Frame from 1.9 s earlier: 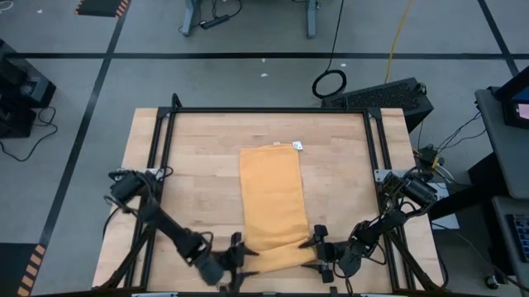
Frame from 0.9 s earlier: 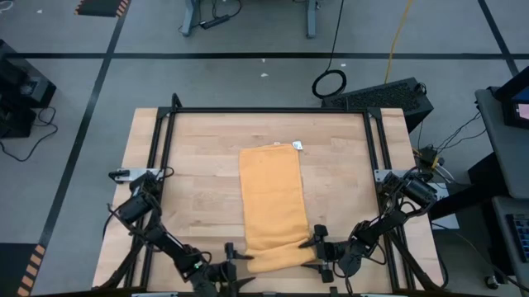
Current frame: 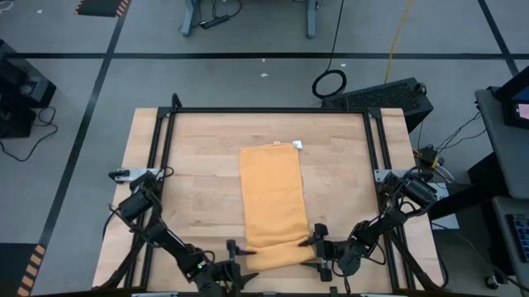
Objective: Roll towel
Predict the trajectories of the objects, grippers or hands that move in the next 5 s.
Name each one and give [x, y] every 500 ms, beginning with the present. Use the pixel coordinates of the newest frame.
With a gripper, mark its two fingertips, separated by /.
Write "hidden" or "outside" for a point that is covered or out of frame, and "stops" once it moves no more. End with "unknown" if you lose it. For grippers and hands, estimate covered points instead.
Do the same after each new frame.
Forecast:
orange towel: [274, 208] [274, 207] [274, 208] [272, 210] [269, 210] [268, 211] [268, 213] [268, 214] [267, 216] stops
robot's left gripper: [257, 254]/[259, 274] [255, 248]/[257, 268] [254, 254]/[256, 264] [254, 263]/[254, 264] [246, 254]/[247, 256] [247, 258]/[247, 260] [248, 258]/[249, 263] [250, 257]/[250, 262] [247, 265]/[247, 266] stops
robot's right gripper: [300, 263]/[299, 246] [301, 264]/[300, 247] [301, 262]/[301, 243] [299, 256]/[299, 252] [291, 253]/[291, 253] [292, 251]/[293, 251] [295, 255]/[295, 255] [293, 250]/[293, 249] [295, 252]/[295, 252] [294, 250]/[295, 247] [303, 254]/[301, 240]

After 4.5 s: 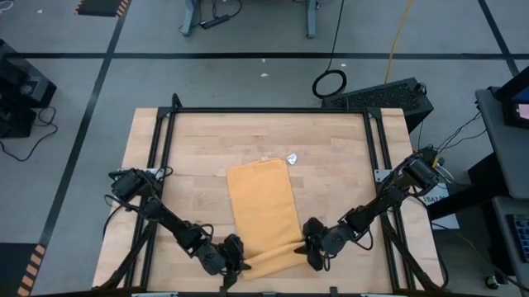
orange towel: [265, 218] [265, 218] [265, 218] [265, 218] [265, 218] [265, 217] [263, 211] [262, 207] stops
robot's left gripper: [249, 268]/[249, 269] [248, 267]/[248, 269] [248, 262]/[249, 272] [242, 259]/[242, 272] [250, 257]/[249, 272] [249, 257]/[249, 263] [243, 246]/[243, 251] [241, 243]/[240, 248] [258, 243]/[258, 250] [273, 250]/[272, 264] [278, 239]/[278, 252]
robot's right gripper: [294, 250]/[295, 247] [303, 254]/[301, 240] [289, 258]/[288, 254] [287, 251]/[287, 251] [286, 251]/[286, 251] [287, 254]/[287, 254] [294, 255]/[294, 251] [303, 261]/[299, 247] [304, 258]/[299, 242] [300, 258]/[294, 241] [298, 251]/[292, 236]

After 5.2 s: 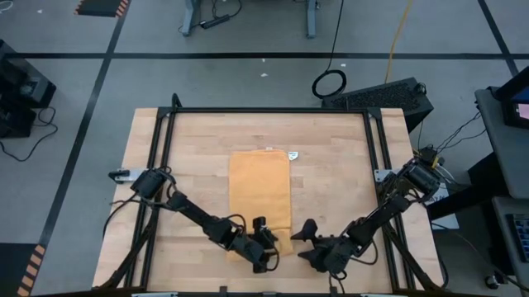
orange towel: [260, 205] [260, 205] [260, 205] [260, 205] [259, 201] [259, 200] [259, 200] [261, 200] [263, 204] [265, 211] [270, 218]
robot's left gripper: [278, 240]/[278, 253] [278, 240]/[278, 253] [278, 240]/[279, 253] [278, 241]/[279, 255] [253, 244]/[253, 258] [229, 244]/[227, 256] [230, 236]/[228, 251] [232, 240]/[232, 245] [232, 255]/[232, 256] [234, 252]/[234, 252] [240, 262]/[240, 263]
robot's right gripper: [298, 248]/[291, 233] [294, 244]/[287, 230] [290, 243]/[283, 228] [288, 242]/[286, 237] [286, 238]/[286, 238] [286, 237]/[285, 236] [286, 237]/[286, 236] [286, 237]/[285, 237] [287, 249]/[287, 249] [291, 248]/[291, 248] [296, 260]/[296, 260]

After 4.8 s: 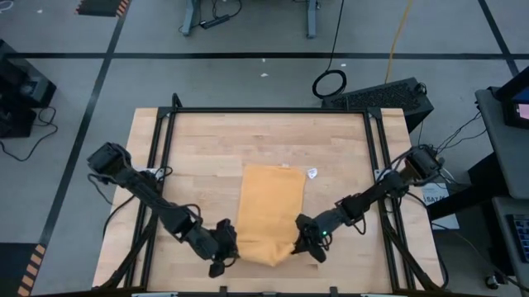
orange towel: [269, 214] [272, 224] [273, 223] [273, 222] [274, 222] [275, 221] stops
robot's left gripper: [240, 255]/[240, 256] [242, 259]/[242, 260] [245, 247]/[245, 248] [245, 245]/[245, 246] [245, 243]/[245, 244] [248, 239]/[248, 240] [246, 234]/[248, 241] [255, 230]/[255, 241] [259, 235]/[260, 241] stops
robot's right gripper: [290, 252]/[290, 252] [300, 266]/[300, 266] [298, 249]/[298, 249] [300, 250]/[301, 247] [312, 250]/[313, 243] [289, 240]/[289, 240] [283, 242]/[283, 242] [283, 242]/[283, 242] [283, 242]/[283, 242] [302, 253]/[301, 245] [319, 263]/[313, 247]

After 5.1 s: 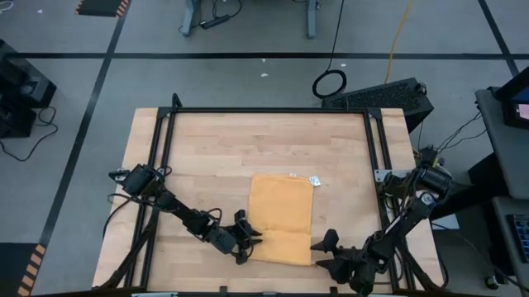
robot's left gripper: [258, 236]/[259, 242] [258, 237]/[259, 242] [258, 237]/[259, 242] [258, 237]/[259, 242] [258, 238]/[258, 245] [248, 251]/[245, 270] [252, 243]/[250, 259] [251, 250]/[251, 251] [249, 252]/[249, 253] [250, 264]/[250, 265] [250, 267]/[250, 268]
robot's right gripper: [316, 262]/[311, 248] [310, 260]/[304, 246] [309, 259]/[302, 245] [305, 258]/[300, 246] [303, 252]/[303, 252] [302, 250]/[301, 250] [300, 249]/[300, 248] [300, 249]/[299, 248] [298, 249]/[298, 248] [302, 254]/[302, 253] [297, 248]/[297, 248]

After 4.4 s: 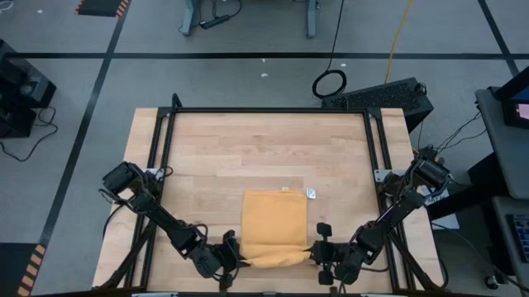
orange towel: [274, 229] [273, 226] [272, 224] [267, 228] [263, 230] [262, 232] [262, 233] [262, 233] [262, 233] [260, 234] [257, 239]
robot's left gripper: [249, 264]/[249, 265] [250, 262]/[250, 263] [246, 257]/[246, 258] [250, 261]/[250, 262] [244, 256]/[244, 257] [241, 256]/[241, 257] [238, 257]/[238, 258] [239, 256]/[239, 257] [239, 255]/[239, 257] [237, 259]/[237, 260] [235, 257]/[235, 258]
robot's right gripper: [302, 254]/[302, 253] [298, 245]/[298, 244] [297, 248]/[297, 247] [295, 249]/[295, 249] [292, 248]/[292, 247] [291, 247]/[291, 245] [302, 268]/[299, 252] [303, 275]/[301, 251] [288, 272]/[290, 247] [286, 261]/[286, 256] [282, 258]/[282, 257]

